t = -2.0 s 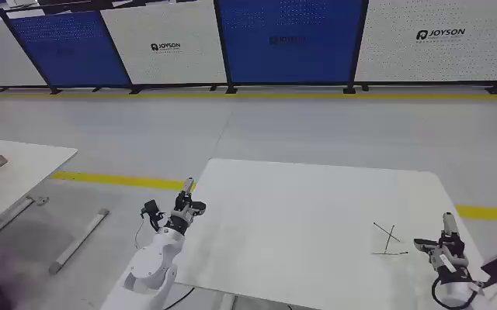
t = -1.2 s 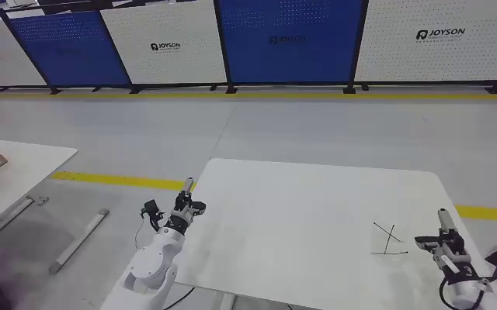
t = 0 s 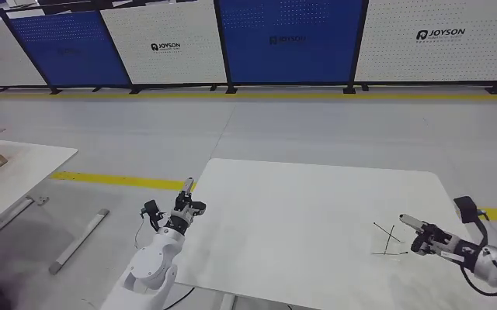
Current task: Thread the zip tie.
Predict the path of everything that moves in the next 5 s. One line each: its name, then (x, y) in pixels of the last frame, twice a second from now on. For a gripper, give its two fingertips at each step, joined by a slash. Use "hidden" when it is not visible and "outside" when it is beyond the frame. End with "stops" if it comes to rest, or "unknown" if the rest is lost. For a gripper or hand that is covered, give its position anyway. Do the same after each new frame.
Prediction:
robot's right gripper: (402, 216)/(413, 242) (400, 216)/(412, 242) (403, 225)/(425, 245) (402, 224)/(424, 246) (396, 233)/(425, 261) (392, 235)/(423, 264) (393, 237)/(423, 265) (399, 251)/(413, 263) (402, 251)/(411, 259) (401, 249)/(412, 258) (405, 252)/(406, 252)

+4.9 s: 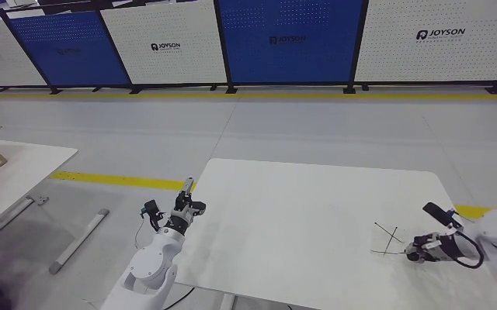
black zip tie: (389, 253) (397, 241) (401, 236) (382, 224) (364, 225) (348, 229) (334, 227) (324, 217) (316, 210) (311, 206) (304, 207)
robot's left gripper: (199, 203)/(190, 177) (199, 203)/(190, 177) (199, 203)/(190, 177) (199, 203)/(190, 177) (199, 203)/(190, 177) (199, 203)/(190, 177) (199, 203)/(190, 177) (199, 203)/(190, 177) (199, 203)/(190, 177) (205, 207)/(193, 173) (218, 221)/(208, 185)
robot's right gripper: (405, 252)/(405, 253) (412, 245)/(412, 245) (419, 237)/(420, 238) (403, 223)/(403, 223) (376, 227)/(376, 227) (360, 226)/(360, 226) (351, 227)/(351, 227) (332, 210)/(332, 210) (331, 208)/(331, 208) (322, 201)/(322, 200) (316, 203)/(317, 202)

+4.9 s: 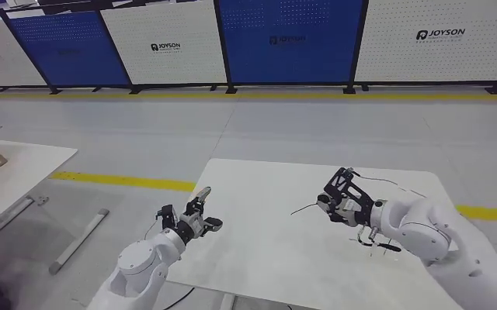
black zip tie: (305, 207) (300, 207) (297, 208) (294, 209) (289, 210) (289, 210) (289, 210) (289, 210) (286, 211) (279, 211) (276, 211)
robot's left gripper: (218, 221)/(208, 185) (238, 233)/(230, 194) (252, 234)/(242, 192) (268, 243)/(255, 197) (276, 241)/(263, 194) (280, 238)/(267, 192) (288, 237)/(274, 193) (290, 222)/(283, 202) (287, 211)/(287, 211) (283, 210)/(282, 210) (276, 208)/(276, 208)
robot's right gripper: (316, 203)/(317, 202) (310, 204)/(310, 203) (304, 205)/(304, 204) (296, 208)/(296, 207) (293, 210)/(293, 209) (293, 210)/(293, 209) (293, 210)/(293, 209) (293, 210)/(293, 209) (293, 210)/(293, 209) (294, 228)/(309, 191) (310, 239)/(336, 200)

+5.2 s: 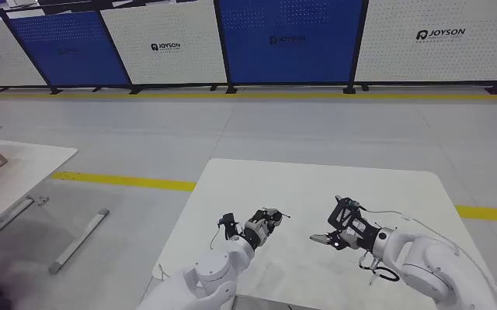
black zip tie: (276, 212) (273, 209) (274, 212) (273, 208) (273, 206) (274, 209) (283, 218) (285, 216) (283, 215) (287, 215) (290, 215)
robot's left gripper: (276, 208)/(276, 208) (273, 204)/(273, 204) (274, 208)/(274, 208) (272, 205)/(272, 205) (272, 201)/(272, 201) (274, 204)/(274, 203) (284, 213)/(284, 212) (284, 210)/(284, 210) (282, 209)/(282, 209) (289, 211)/(289, 211) (291, 210)/(291, 210)
robot's right gripper: (310, 239)/(336, 200) (319, 219)/(335, 205) (330, 217)/(334, 218) (330, 217)/(334, 218) (330, 217)/(334, 218) (330, 217)/(334, 218) (329, 221)/(333, 222) (311, 227)/(317, 229) (315, 224)/(315, 231) (314, 217)/(309, 232) (311, 213)/(306, 229)

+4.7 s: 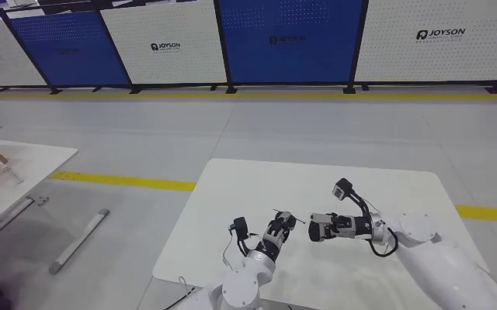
robot's left gripper: (289, 211)/(289, 211) (290, 210)/(290, 210) (291, 210)/(291, 210) (292, 210)/(292, 210) (292, 210)/(292, 210) (293, 212)/(293, 212) (293, 211)/(293, 211) (293, 211)/(293, 210) (291, 228)/(292, 200) (287, 225)/(289, 199) (289, 223)/(289, 200)
robot's right gripper: (313, 216)/(308, 232) (311, 213)/(305, 230) (309, 215)/(306, 229) (305, 221)/(304, 225) (304, 223)/(304, 223) (309, 213)/(307, 231) (305, 218)/(304, 226) (304, 222)/(304, 222) (303, 223)/(303, 223) (306, 228)/(306, 228) (306, 228)/(306, 228)

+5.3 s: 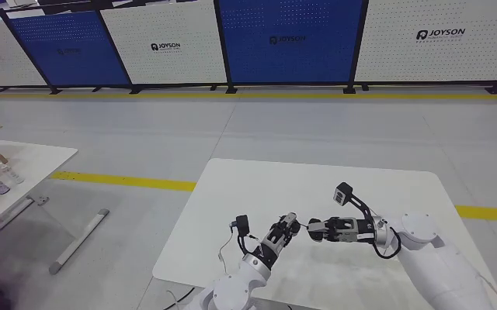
black zip tie: (294, 222) (294, 222) (294, 221) (293, 220) (290, 221) (287, 222) (284, 223) (267, 192) (266, 191) (260, 184) (267, 194)
robot's left gripper: (293, 218)/(294, 210) (294, 217)/(295, 217) (297, 219)/(297, 218) (296, 218)/(296, 217) (292, 219)/(292, 218) (286, 218)/(287, 218) (286, 220)/(286, 220) (267, 189)/(267, 188) (271, 189)/(270, 188) (258, 178)/(257, 178) (275, 207)/(275, 206)
robot's right gripper: (306, 228)/(306, 228) (306, 228)/(306, 228) (306, 228)/(306, 228) (310, 222)/(309, 226) (340, 212)/(326, 232) stops

